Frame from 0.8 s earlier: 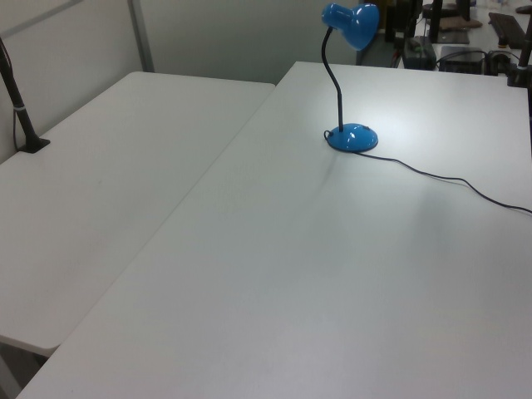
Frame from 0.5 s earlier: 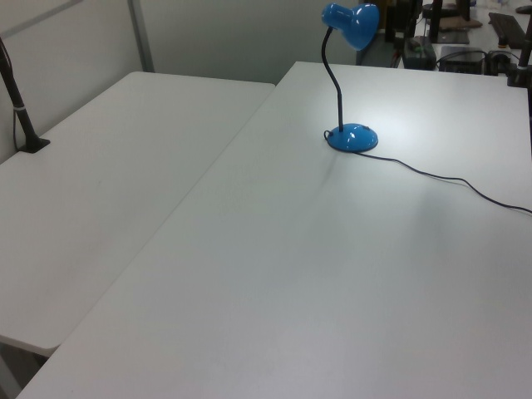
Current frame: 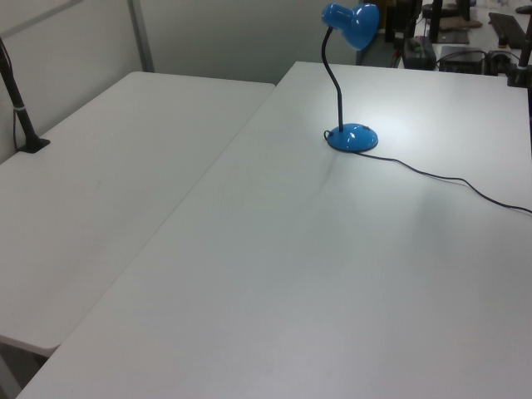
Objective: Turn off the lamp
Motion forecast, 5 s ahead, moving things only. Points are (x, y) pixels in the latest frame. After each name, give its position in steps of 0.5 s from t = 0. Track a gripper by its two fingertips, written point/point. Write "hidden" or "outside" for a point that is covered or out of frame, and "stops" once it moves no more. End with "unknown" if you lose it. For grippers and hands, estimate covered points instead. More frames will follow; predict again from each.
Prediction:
gripper: (409, 38)/(399, 49) (412, 39)/(415, 51) (422, 54)/(428, 67) (404, 88)/(404, 91) (387, 108)/(387, 108) (377, 116)/(377, 116) (369, 125)/(369, 125) (367, 126)/(367, 126) (374, 131)/(373, 131) (397, 136)/(397, 136) (430, 96)/(431, 100)

